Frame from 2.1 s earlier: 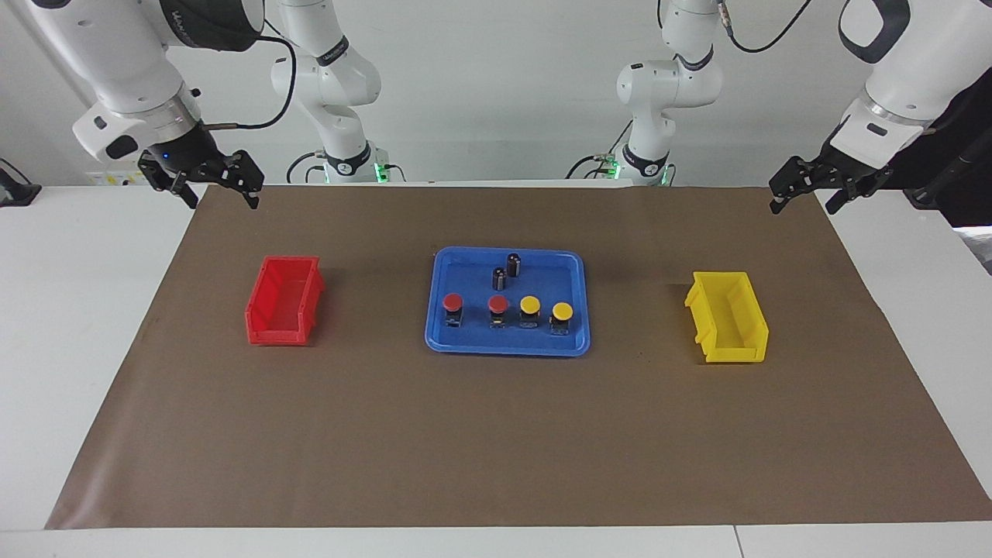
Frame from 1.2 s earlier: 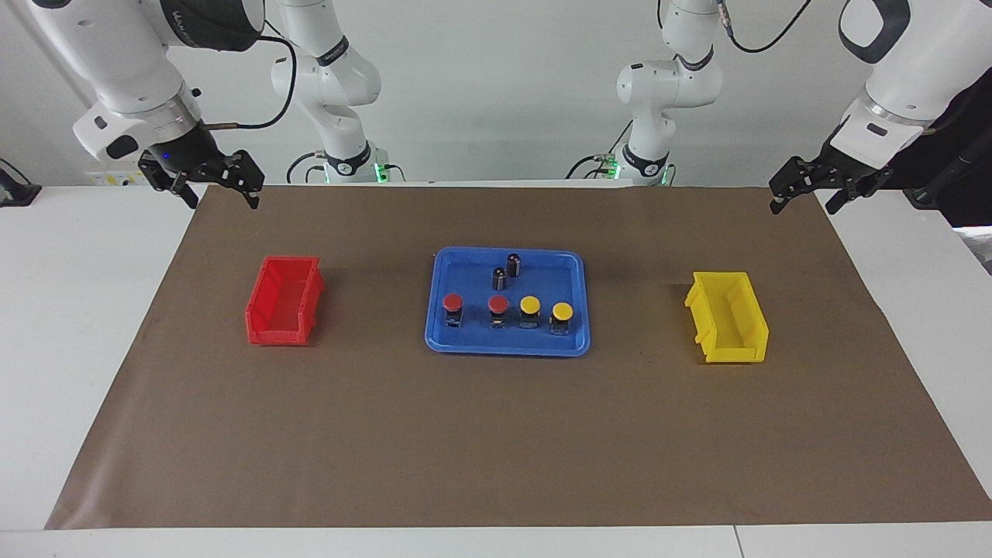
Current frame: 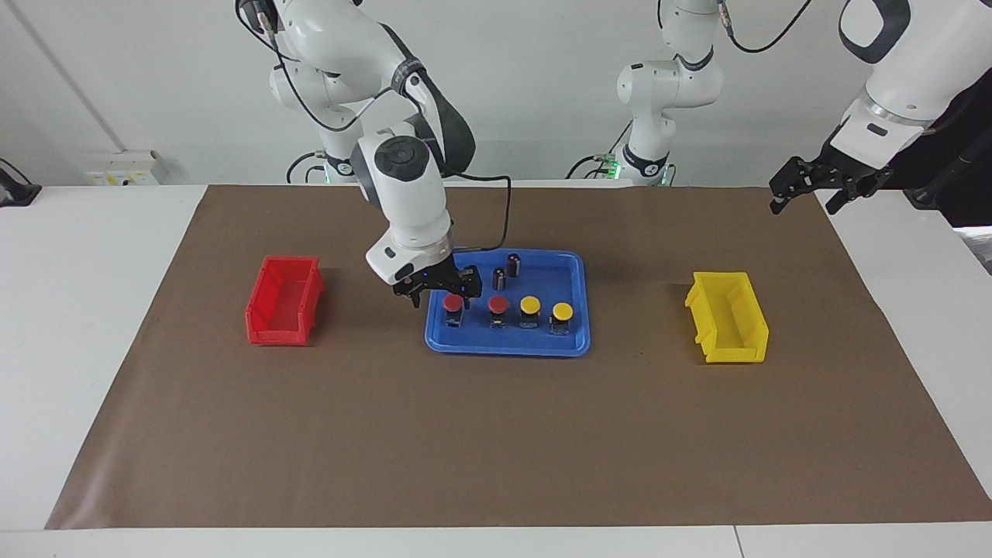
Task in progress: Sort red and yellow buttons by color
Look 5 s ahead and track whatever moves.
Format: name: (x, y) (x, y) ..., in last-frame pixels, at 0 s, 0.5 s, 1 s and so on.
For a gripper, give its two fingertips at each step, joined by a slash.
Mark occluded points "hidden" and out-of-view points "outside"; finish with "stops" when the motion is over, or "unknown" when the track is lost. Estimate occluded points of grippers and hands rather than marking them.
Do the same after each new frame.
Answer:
red button: (453, 310) (453, 310) (453, 310) (453, 310) (444, 307) (320, 272) (284, 271) (283, 278) stops
yellow button: (561, 318) (561, 318) (561, 318) (561, 318) (561, 318) (561, 318) (561, 318) (561, 318) (561, 318) (561, 318) (618, 309)
robot's left gripper: (778, 210)/(830, 210) (778, 210)/(830, 210) (778, 210)/(830, 210) (778, 210)/(830, 210) (778, 210)/(830, 210) (777, 210)/(830, 209) (640, 254)/(688, 251) (561, 311)/(599, 307) (549, 318)/(583, 315) (554, 318)/(572, 315) (568, 290)/(587, 287)
robot's right gripper: (419, 304)/(465, 306) (433, 309)/(474, 311) (438, 312)/(473, 313) (442, 313)/(468, 314) (438, 312)/(453, 313) (311, 272)/(329, 272) (269, 272)/(285, 271) (279, 280)/(294, 279) (275, 280)/(290, 279) (277, 280)/(293, 279) (272, 280)/(299, 278)

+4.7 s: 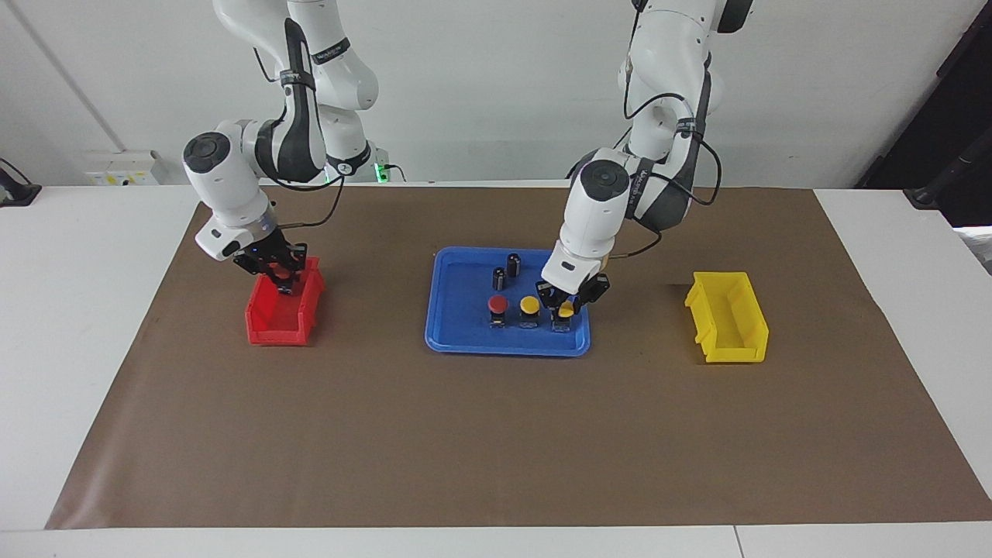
red button: (498, 312) (498, 312) (498, 312) (498, 312) (498, 312) (498, 312) (498, 312) (498, 312) (498, 312) (457, 308) (341, 292)
yellow button: (561, 318) (656, 303) (727, 296) (745, 301) (732, 301) (722, 297) stops
robot's left gripper: (554, 316)/(572, 313) (612, 278)/(631, 274) (746, 297)/(765, 295) (738, 297)/(756, 296) (728, 300)/(746, 299) (720, 295)/(737, 294) (715, 296)/(735, 295) (723, 286)/(751, 285) (768, 212)/(819, 210) (770, 208)/(823, 206) (720, 238)/(771, 234)
robot's right gripper: (276, 281)/(295, 279) (271, 280)/(298, 278) (261, 276)/(291, 273) (324, 282)/(360, 281) (451, 303)/(485, 306) (477, 315)/(509, 317) (479, 312)/(510, 313) (480, 312)/(510, 313) (487, 309)/(509, 309) (465, 311)/(485, 313) (313, 275)/(336, 274)

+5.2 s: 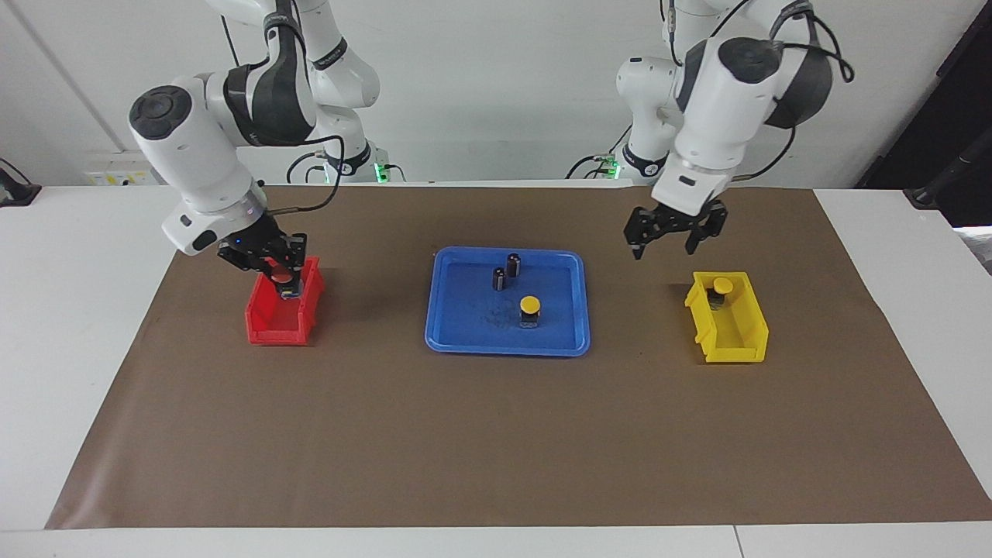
red button: (285, 284) (278, 296) (277, 302) (283, 308) stops
yellow button: (529, 312) (529, 312) (529, 312) (529, 312) (529, 312) (529, 312) (592, 296) (721, 311) (758, 327) (743, 328) (739, 327)
robot's left gripper: (641, 257)/(689, 252) (537, 295)/(580, 288) (521, 310)/(563, 302) (513, 309)/(549, 303) (517, 310)/(543, 306) (519, 310)/(537, 306) (585, 290)/(604, 284) (734, 307)/(753, 302) (756, 323)/(773, 319) (740, 324)/(757, 320) (737, 324)/(753, 320)
robot's right gripper: (274, 277)/(296, 276) (266, 290)/(286, 288) (266, 299)/(286, 296) (272, 304)/(291, 301) (267, 301)/(296, 298) (233, 271)/(281, 264) (191, 222)/(246, 214) (187, 202)/(244, 195) stops

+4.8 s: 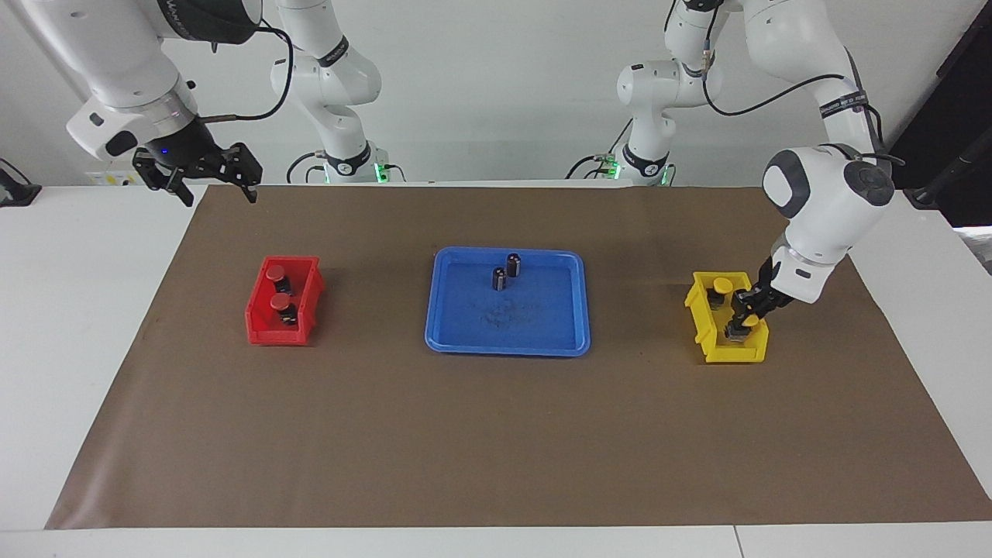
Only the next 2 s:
robot's left gripper: (739, 323)/(755, 319) (733, 324)/(749, 321) (730, 324)/(747, 321) (729, 325)/(752, 320) (750, 298)/(782, 292)

